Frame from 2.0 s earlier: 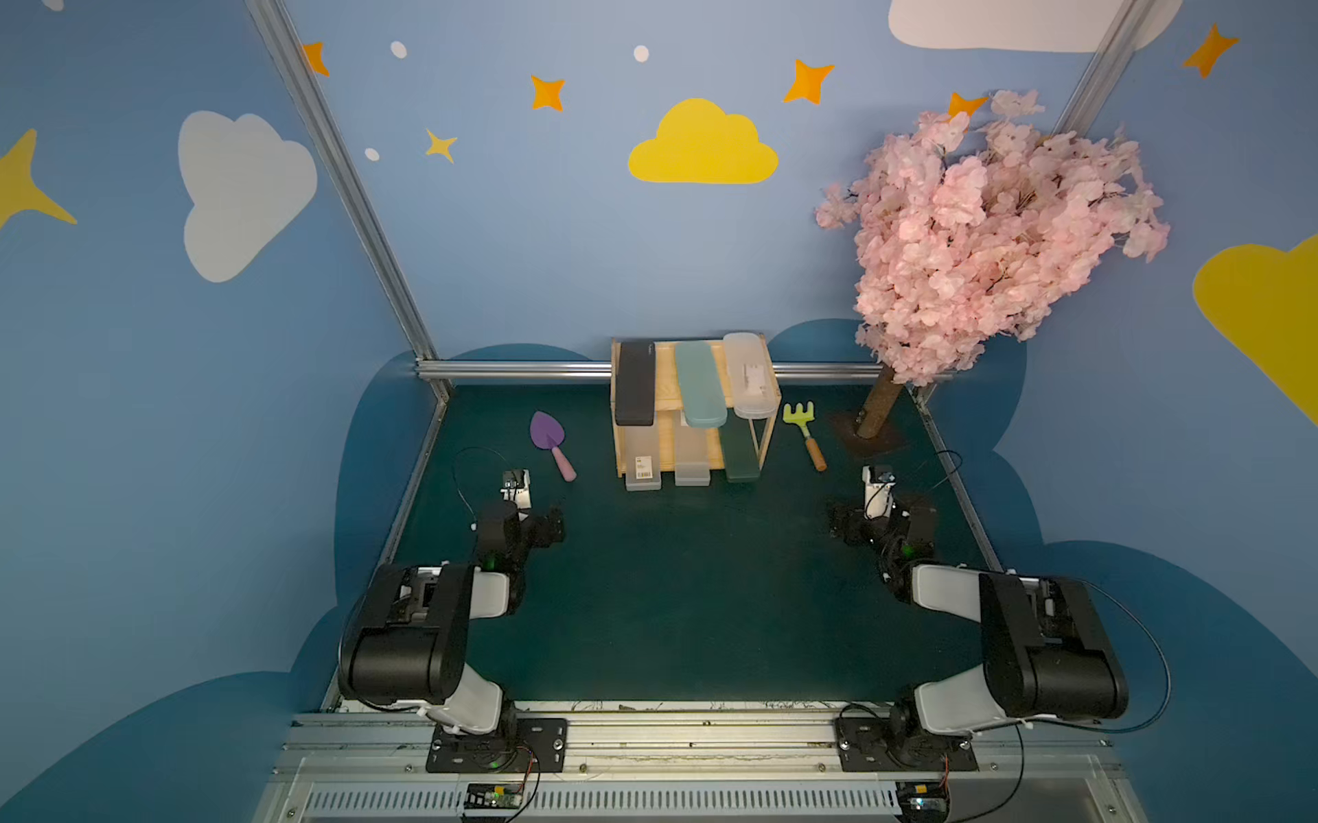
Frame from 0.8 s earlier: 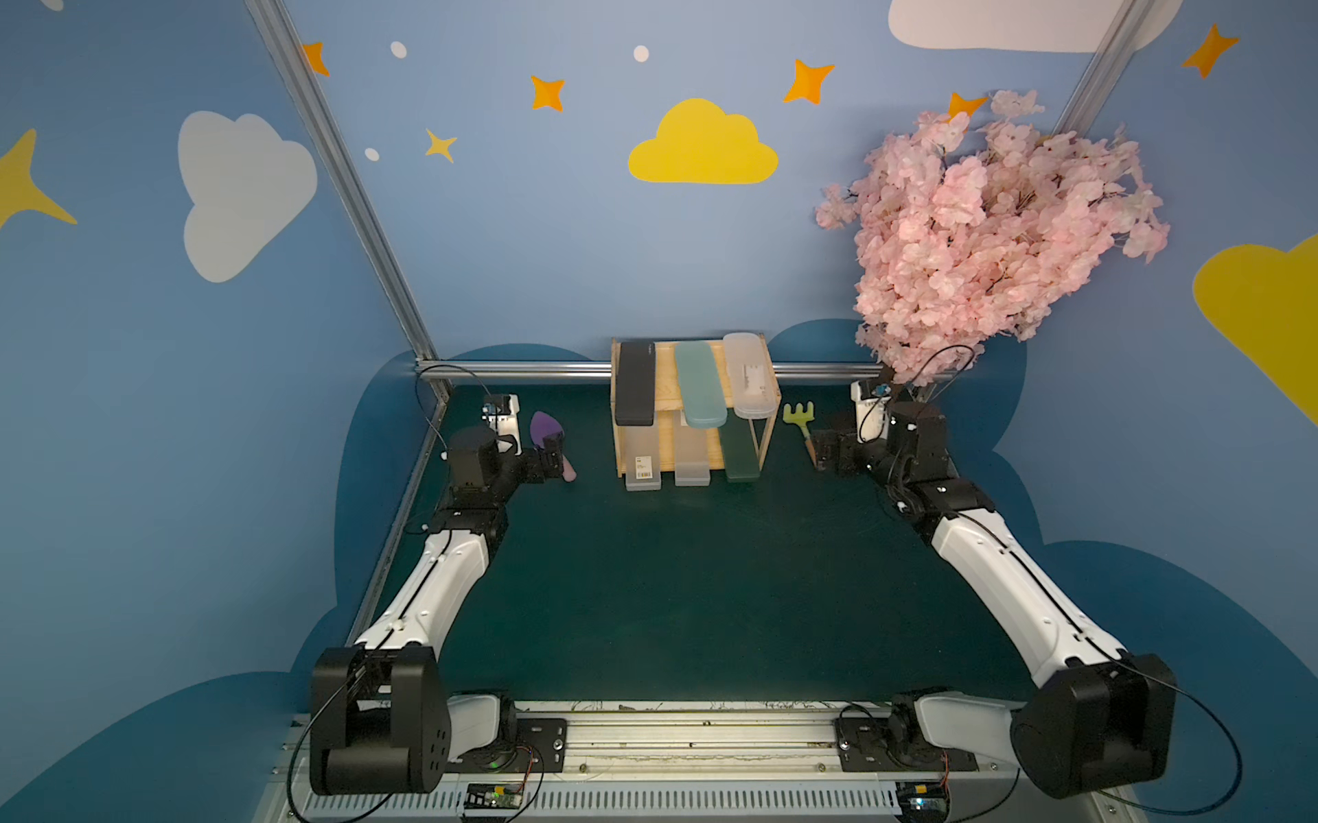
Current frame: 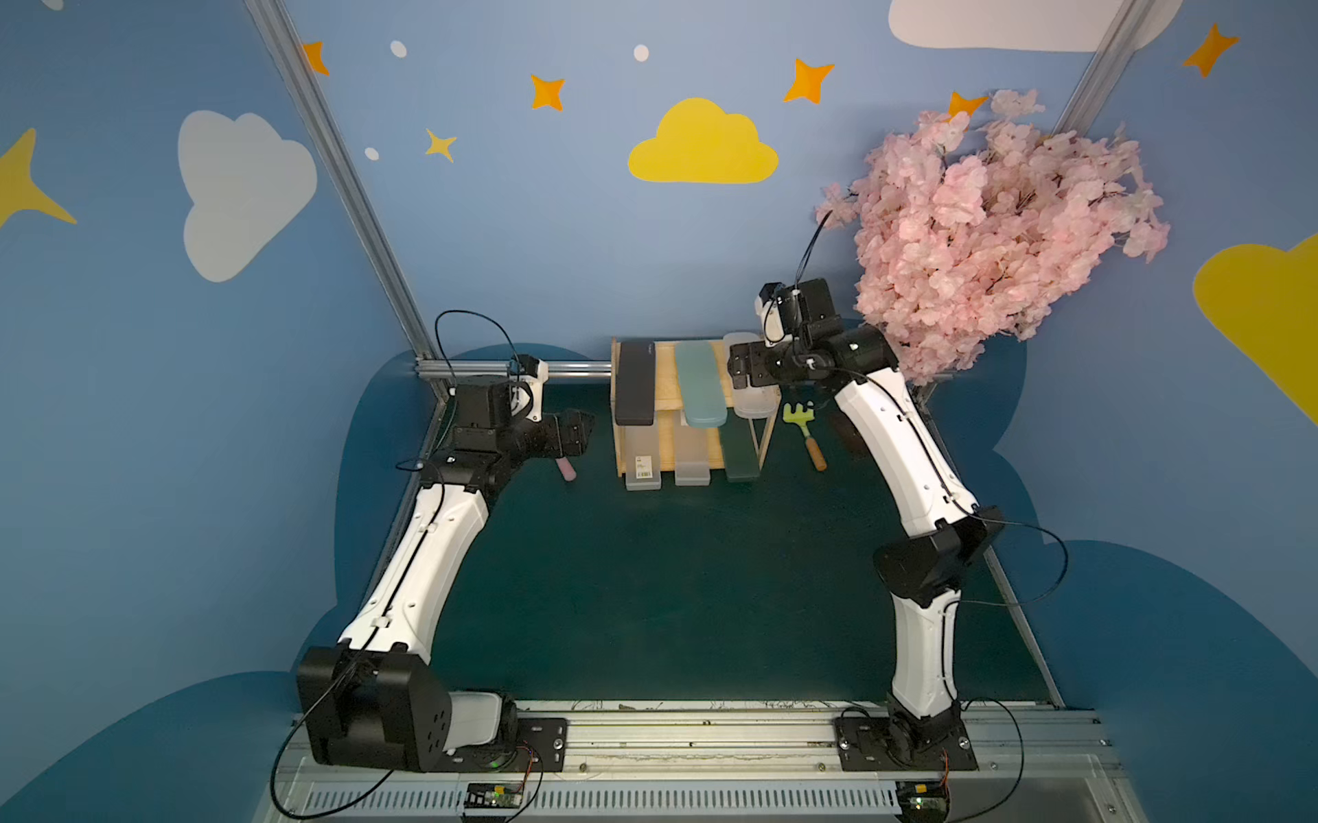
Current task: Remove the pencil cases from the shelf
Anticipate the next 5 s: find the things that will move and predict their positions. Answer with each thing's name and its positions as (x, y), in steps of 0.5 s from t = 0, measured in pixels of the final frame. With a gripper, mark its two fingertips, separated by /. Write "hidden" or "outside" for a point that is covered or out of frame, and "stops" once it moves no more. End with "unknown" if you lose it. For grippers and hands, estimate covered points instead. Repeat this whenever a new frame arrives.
clear rounded pencil case: (752, 374) (752, 374) (751, 374) (750, 374) (750, 375) (751, 380) (772, 414) (820, 484) (830, 574) stops
robot's left gripper: (544, 417)/(592, 418) (550, 428)/(596, 429) (551, 433)/(597, 433) (551, 435)/(597, 435) (552, 436)/(598, 436) (552, 436)/(598, 436) (553, 438)/(599, 438) (555, 436)/(602, 437) (572, 452)/(617, 453) stops
robot's right gripper: (730, 366)/(779, 361) (730, 394)/(779, 391) (729, 402)/(777, 400) (730, 407)/(777, 405) (735, 408)/(774, 406) (738, 412)/(775, 410) (758, 435)/(799, 432) (808, 521)/(853, 520) (820, 603)/(864, 607) (808, 604)/(850, 610) (799, 611)/(839, 620)

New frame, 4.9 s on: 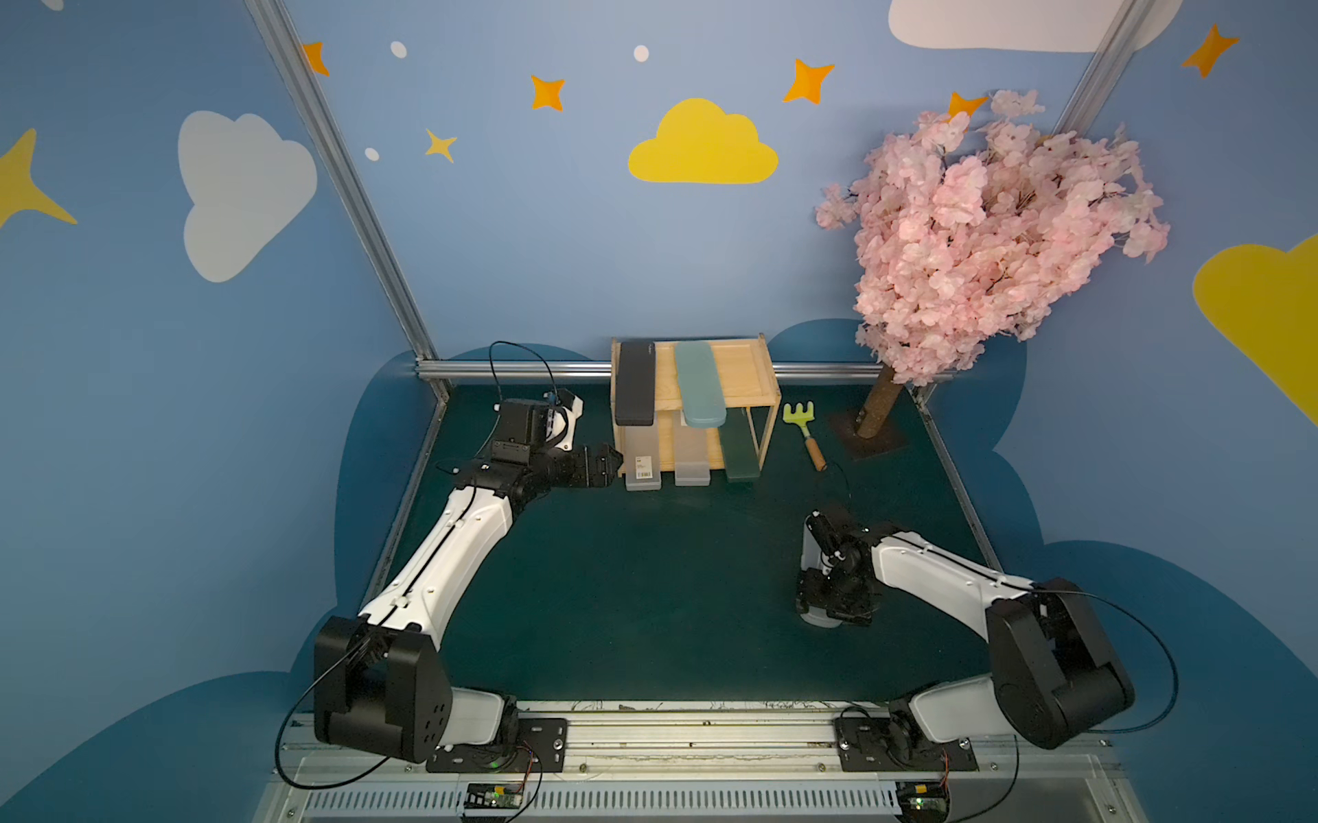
robot's right gripper: (800, 610)/(839, 620) (797, 597)/(848, 608) (799, 570)/(848, 579) (800, 568)/(847, 575) (804, 563)/(843, 566) (807, 556)/(844, 553) (812, 556)/(856, 555) (817, 525)/(867, 524) (742, 422)/(793, 416) (690, 402)/(738, 396) (688, 406)/(735, 400)

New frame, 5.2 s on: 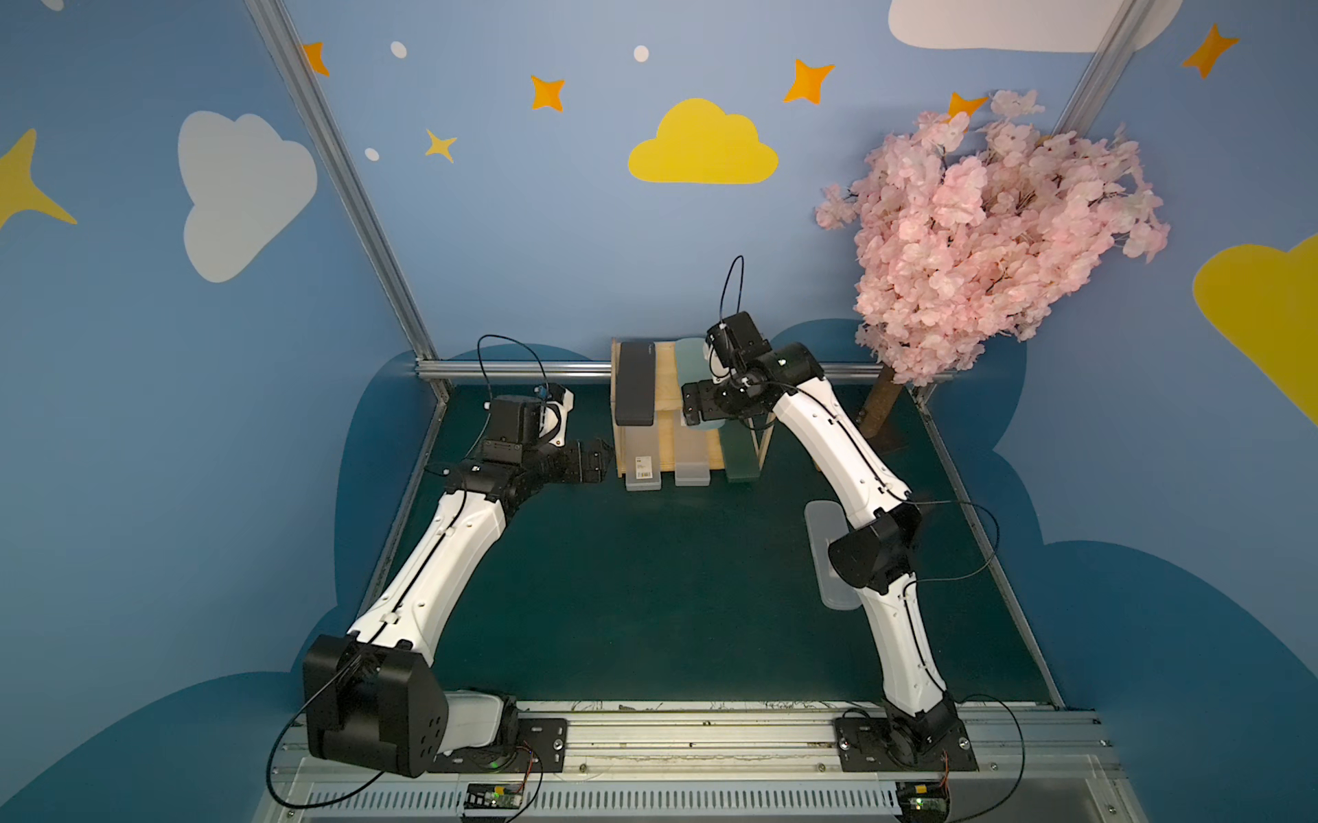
light blue pencil case: (700, 383) (702, 383) (702, 383) (702, 383) (703, 383) (722, 402) (772, 488) (797, 568) (769, 566) (751, 565) (748, 568)
robot's right gripper: (685, 411)/(731, 405) (680, 410)/(726, 405) (678, 411)/(724, 406) (680, 411)/(725, 408) (685, 412)/(722, 409) (705, 415)/(745, 411) (761, 518)/(803, 511) (786, 594)/(829, 592) (753, 597)/(793, 595) (737, 599)/(775, 597) (729, 589)/(778, 587)

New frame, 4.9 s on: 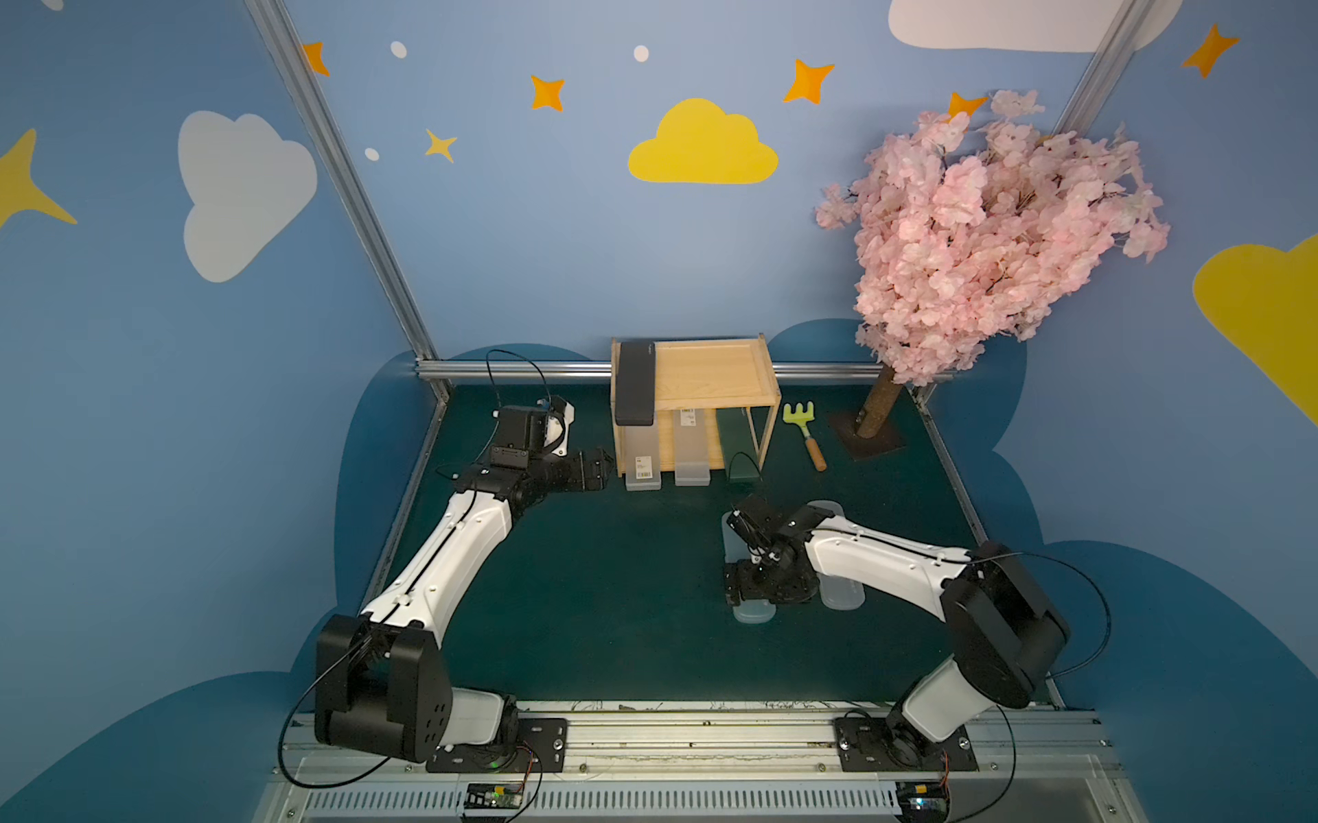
robot's left gripper: (565, 463)/(611, 461) (565, 463)/(611, 461) (565, 463)/(611, 461) (565, 463)/(611, 461) (565, 463)/(611, 461) (565, 463)/(611, 461) (566, 449)/(612, 448) (576, 413)/(622, 414) (609, 370)/(657, 373) (612, 370)/(659, 375) (620, 370)/(667, 377)
robot's right gripper: (731, 598)/(780, 596) (726, 562)/(774, 559) (724, 566)/(770, 562) (728, 567)/(765, 564) (743, 564)/(780, 564) (745, 562)/(792, 561) (734, 493)/(783, 489) (693, 426)/(743, 421) (743, 445)/(795, 445) (753, 478)/(803, 479) (763, 475)/(813, 479)

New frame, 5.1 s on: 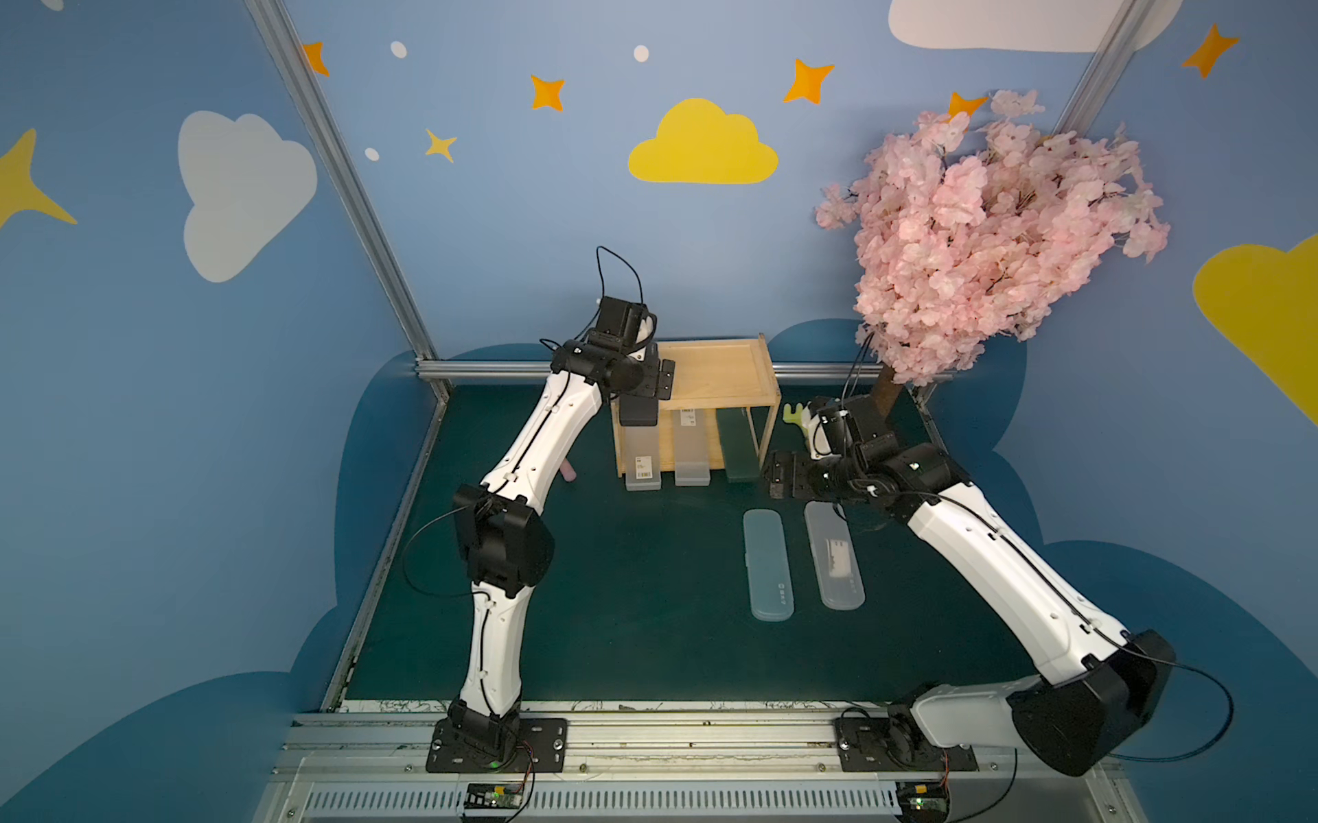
black pencil case: (638, 383) (640, 383) (644, 383) (647, 388) (659, 427) (677, 519) (694, 572) (715, 581) (728, 574) stops
robot's left gripper: (619, 371)/(666, 378) (617, 372)/(665, 378) (624, 378)/(665, 383) (629, 379)/(665, 383) (637, 411)/(676, 416) (651, 521)/(693, 528) (679, 562)/(718, 564) (698, 576)/(736, 577) (709, 570)/(749, 572) (711, 563)/(750, 561) (709, 563)/(747, 560)
robot's right gripper: (763, 475)/(813, 479) (768, 476)/(817, 481) (769, 481)/(818, 487) (773, 484)/(822, 490) (779, 479)/(827, 485) (787, 486)/(834, 489) (788, 499)/(835, 504) (791, 499)/(838, 507) (798, 501)/(845, 511) stops

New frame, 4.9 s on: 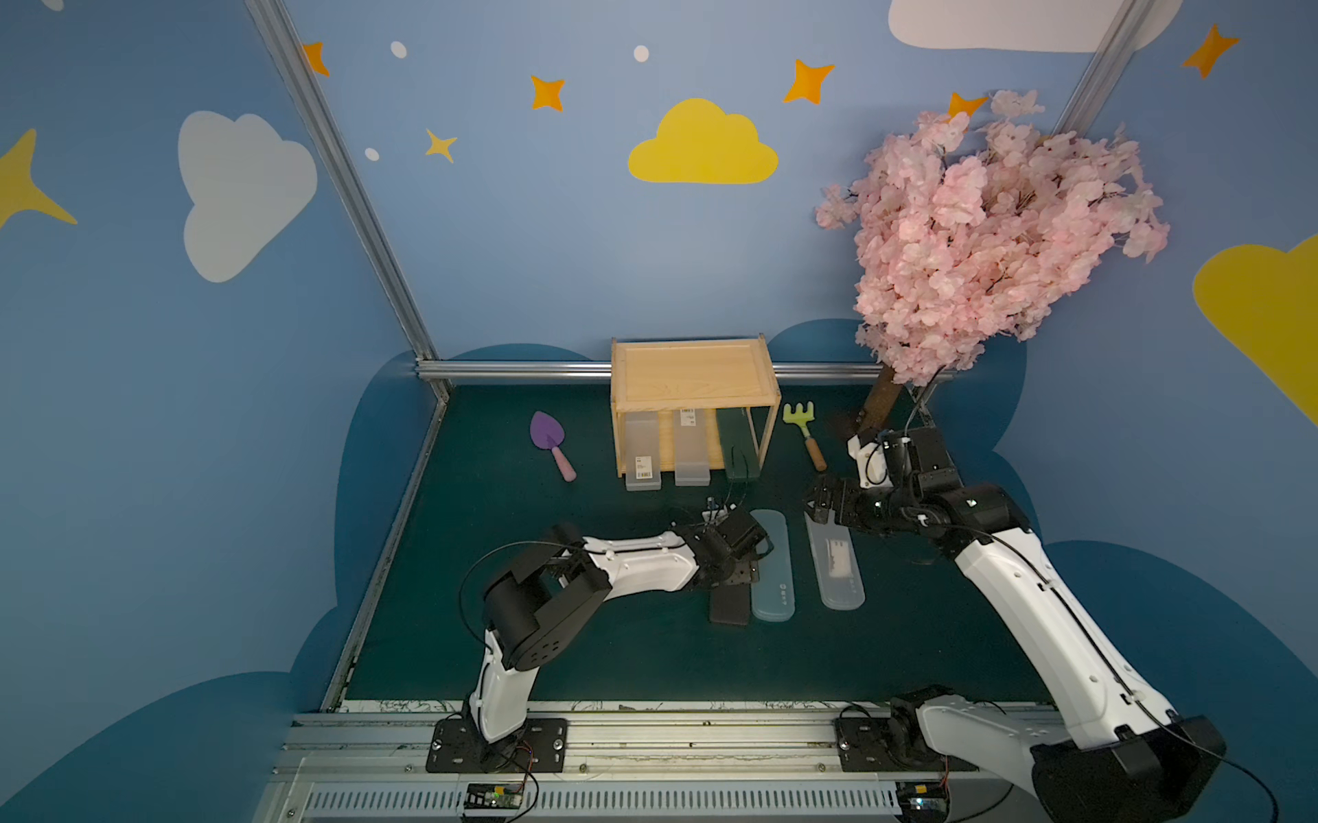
frosted rectangular pencil case: (643, 449) (643, 449) (643, 449) (643, 449) (643, 449) (643, 449) (643, 449) (644, 449) (645, 449) (645, 457) (647, 494)
robot's left gripper: (709, 563)/(748, 561) (702, 560)/(741, 554) (674, 534)/(725, 536) (593, 508)/(643, 507) (609, 491)/(656, 492) (616, 477)/(661, 479) (620, 474)/(665, 475) (621, 475)/(661, 476) (623, 478)/(654, 479) (620, 485)/(653, 488) (619, 519)/(656, 523)
robot's right gripper: (801, 500)/(848, 511) (803, 500)/(848, 511) (792, 519)/(839, 530) (747, 518)/(794, 522) (722, 495)/(768, 497) (732, 489)/(778, 490) (737, 491)/(783, 493) (739, 494)/(786, 496) (740, 497)/(787, 498) (743, 500)/(790, 502) (750, 508)/(797, 509)

